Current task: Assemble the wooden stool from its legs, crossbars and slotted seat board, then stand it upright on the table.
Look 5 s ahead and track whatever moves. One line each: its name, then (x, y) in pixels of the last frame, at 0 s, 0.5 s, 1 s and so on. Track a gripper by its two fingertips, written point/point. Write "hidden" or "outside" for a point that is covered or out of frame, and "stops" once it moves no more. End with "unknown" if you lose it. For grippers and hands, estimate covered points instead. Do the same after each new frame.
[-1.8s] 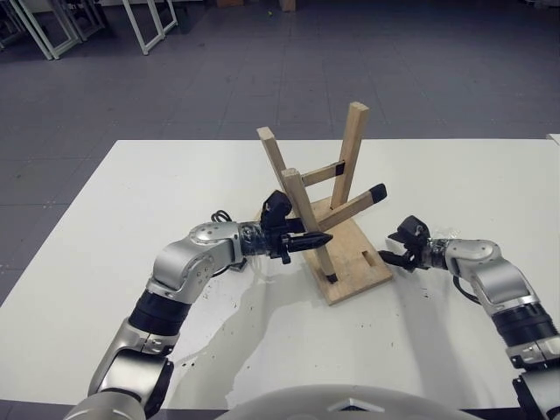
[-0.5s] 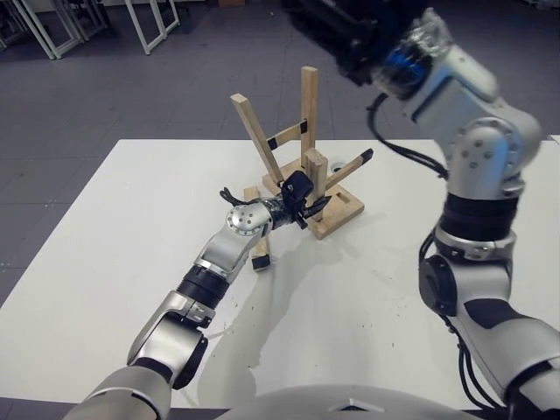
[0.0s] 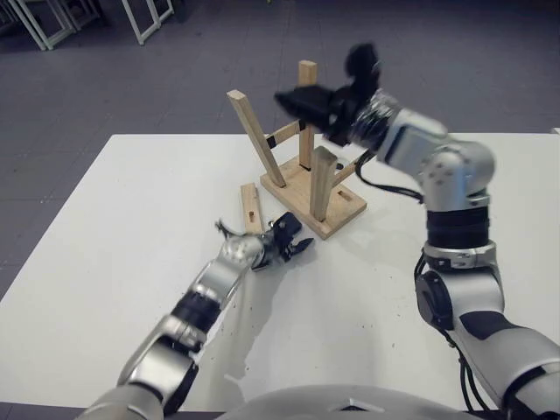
wooden stool assembly: (304, 163) (305, 165) (305, 165) (302, 169) (292, 167) stops
slotted wooden leg: (254, 225) (255, 226) (255, 226) (242, 226) (180, 96) (248, 56) (367, 88) (370, 126) (345, 166) (344, 186) (334, 187)
left gripper: (297, 224)/(314, 239) (245, 228)/(269, 231) (250, 236)/(269, 241) (229, 244)/(243, 248) (175, 141)/(197, 140) (221, 116)/(244, 119) (304, 163)/(322, 180) (282, 185)/(301, 199) (234, 200)/(254, 209) (227, 209)/(247, 218) (166, 73)/(202, 85)
right gripper: (275, 96)/(293, 88) (431, 44)/(445, 46) (373, 188)/(393, 184) (335, 218)/(351, 207) (332, 212)/(345, 202) (351, 172)/(357, 164) (354, 132)/(350, 128) (341, 151)/(341, 142) (324, 184)/(332, 170) (323, 203)/(330, 186) (316, 207)/(327, 188)

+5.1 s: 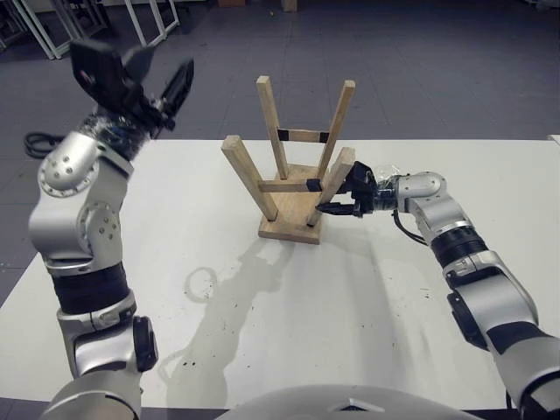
wooden stool assembly: (291, 170) (291, 163) (291, 161) (311, 154) (311, 154) (310, 151) (309, 152) (303, 158) (302, 159) (293, 170) (285, 181)
slotted wooden leg: (332, 187) (326, 180) (320, 178) (332, 173) (332, 173) (330, 171) (330, 171) (291, 186) (275, 186) (259, 185) (243, 184)
left gripper: (154, 45)/(193, 59) (302, 164)/(316, 171) (297, 170)/(304, 180) (242, 57)/(280, 84) (190, 66)/(235, 86) (208, 94)/(246, 112) (300, 169)/(319, 192) (280, 168)/(299, 194) (277, 171)/(296, 186) (246, 167)/(261, 182) (215, 163)/(226, 178)
right gripper: (315, 207)/(326, 189) (310, 199)/(320, 181) (307, 198)/(318, 179) (319, 190)/(331, 172) (348, 9)/(359, 0) (317, 73)/(335, 62) (334, 153)/(348, 134) (292, 183)/(306, 158) (384, 148)/(402, 128) (381, 154)/(398, 137) (378, 161)/(395, 147)

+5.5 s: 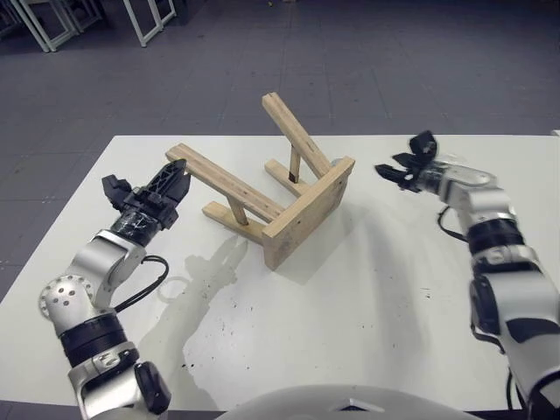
wooden stool assembly: (277, 192) (276, 192) (271, 188) (270, 187) (252, 163) (230, 133) (230, 137) (216, 150) (203, 163) stops
slotted wooden leg: (227, 184) (227, 184) (225, 182) (225, 183) (237, 184) (251, 185) (253, 194) (257, 193) (259, 185) stops
left gripper: (185, 159)/(191, 173) (247, 232)/(259, 245) (267, 240)/(278, 256) (273, 240)/(289, 252) (240, 195)/(252, 191) (198, 140)/(203, 116) (215, 161)/(223, 139) (224, 161)/(238, 139) (267, 166)/(301, 159) (289, 165)/(326, 171) (279, 156)/(310, 163)
right gripper: (374, 167)/(391, 157) (350, 180)/(364, 163) (330, 192)/(337, 169) (358, 194)/(369, 173) (372, 203)/(386, 185) (379, 215)/(396, 200) (373, 205)/(391, 192) (367, 197)/(385, 185) (366, 194)/(386, 184) (372, 181)/(391, 175) (372, 175)/(392, 172)

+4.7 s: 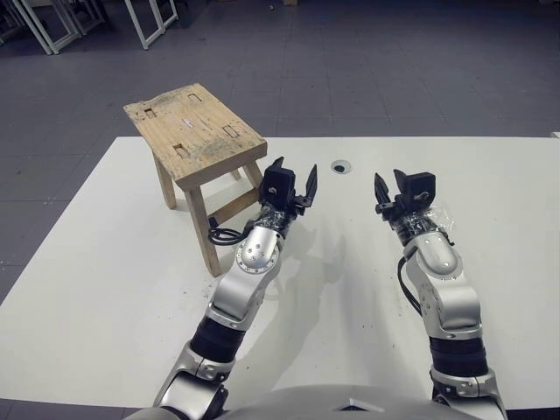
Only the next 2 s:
left gripper: (283, 157)/(316, 164) (276, 156)/(306, 163) (269, 156)/(295, 163) (283, 158)/(309, 165) (295, 160)/(321, 167)
right gripper: (375, 172)/(394, 170) (370, 177)/(391, 174) (365, 181)/(388, 179) (371, 178)/(395, 174) (377, 175)/(400, 170)

